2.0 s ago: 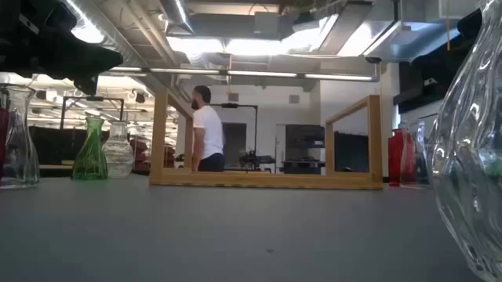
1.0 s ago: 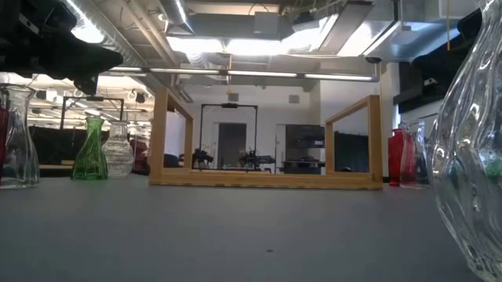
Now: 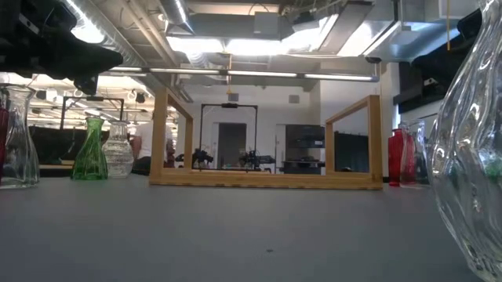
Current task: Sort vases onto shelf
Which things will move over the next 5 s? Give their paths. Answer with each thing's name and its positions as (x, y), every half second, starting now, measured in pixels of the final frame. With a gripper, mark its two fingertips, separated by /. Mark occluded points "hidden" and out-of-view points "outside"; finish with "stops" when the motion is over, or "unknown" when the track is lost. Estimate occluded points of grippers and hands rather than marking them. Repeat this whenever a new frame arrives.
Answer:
robot's left gripper: (122, 60)/(121, 58) (122, 59)/(121, 58) (123, 39)/(122, 37) (129, 35)/(129, 33) (135, 27)/(134, 26) (150, 5)/(150, 4) outside outside outside outside outside
robot's right gripper: (416, 66)/(416, 66) (416, 66)/(416, 66) (415, 64)/(415, 64) (404, 38)/(404, 38) (377, 36)/(377, 36) (364, 20)/(364, 20) (374, 16)/(374, 16) outside outside/(376, 12) (461, 64)/(452, 77) outside

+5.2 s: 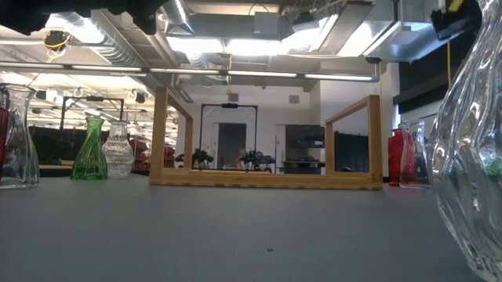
short round green vase: hidden hidden hidden hidden hidden hidden hidden hidden hidden (414, 145) (386, 132)
robot's right gripper: outside outside outside outside outside (481, 118)/(480, 119) outside/(490, 128) outside/(495, 150) (481, 138)/(474, 141) (443, 122)/(437, 126) (380, 71)/(375, 76)

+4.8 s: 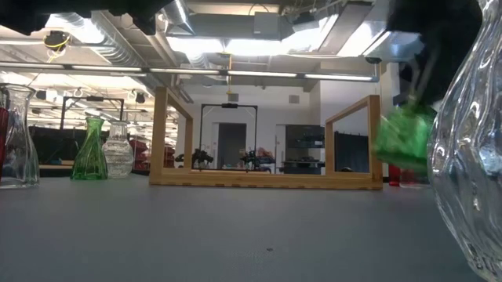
short round green vase: (406, 136) (363, 127) (321, 117) (311, 131) (313, 154) (313, 159) (313, 161) stops
robot's left gripper: outside outside outside outside (201, 1)/outside (201, 0)/outside outside outside (201, 0)/outside (201, 7)/outside (183, 22)/(186, 12)
robot's right gripper: (414, 102)/(409, 106) (345, 61)/(343, 65) (324, 98)/(323, 99) (311, 116)/(311, 116) (313, 140)/(312, 140) (313, 153)/(312, 152) (315, 153)/(313, 152) (316, 153)/(312, 149) (296, 105)/(293, 104) (292, 62)/(283, 65) (330, 63)/(319, 63)

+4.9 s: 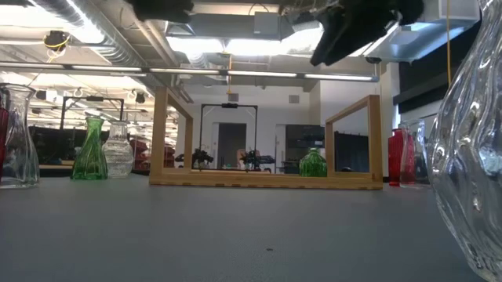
tall tapered green vase: (90, 151) (90, 151) (90, 151) (90, 151) (90, 151) (90, 151) (90, 151) (90, 151) (94, 141) (109, 119) (129, 102)
robot's left gripper: (191, 21)/(192, 10) (130, 49)/(140, 43) (113, 75)/(124, 75) (98, 98)/(110, 101) (94, 112)/(106, 115) (91, 120)/(102, 123) (95, 127)/(105, 130) (96, 128)/(103, 130) (101, 116)/(108, 117) (113, 96)/(117, 93) (121, 71)/(121, 61)
robot's right gripper: (325, 64)/(314, 64) (338, 40)/(324, 42) (331, 33)/(319, 35) (337, 49)/(324, 50) stops

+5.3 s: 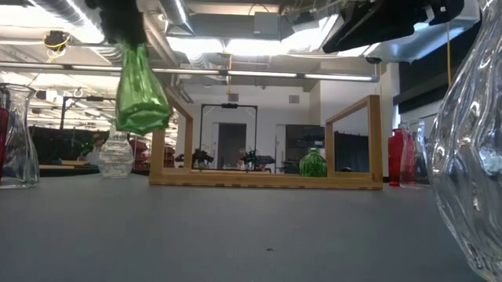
tall tapered green vase: (141, 91) (203, 121) (247, 146) (251, 146) stops
robot's left gripper: (149, 58)/(147, 45) (210, 79)/(208, 72) (264, 104)/(267, 101) (268, 102)/(271, 99) (267, 101)/(270, 96) (253, 58)/(253, 50) (195, 25)/(193, 10) (184, 35)/(180, 20) (184, 51)/(181, 37) (185, 54)/(182, 39) (189, 55)/(185, 43)
robot's right gripper: (337, 49)/(325, 52) (348, 81)/(336, 82) (346, 81)/(335, 82) (346, 81)/(335, 82) (346, 81)/(335, 82) (343, 78)/(333, 80) (333, 69)/(323, 72) (307, 51)/(300, 56) (271, 31)/(265, 48) (236, 50)/(238, 66) (244, 56)/(246, 72)

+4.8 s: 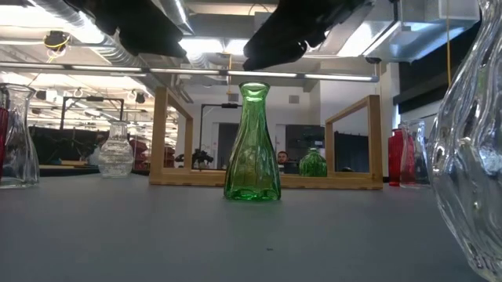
tall tapered green vase: (253, 147) (253, 147) (253, 147) (261, 143) (296, 101) (317, 106) (315, 133) (317, 153) stops
robot's right gripper: (245, 56)/(245, 70) (239, 73)/(243, 90) (242, 99)/(244, 113) (253, 97)/(251, 100) (290, 55)/(286, 60) (310, 76)/(309, 78) (309, 105)/(310, 107) (311, 128)/(311, 127) (311, 133)/(312, 132) (310, 135)/(313, 133) (297, 90)/(300, 91)

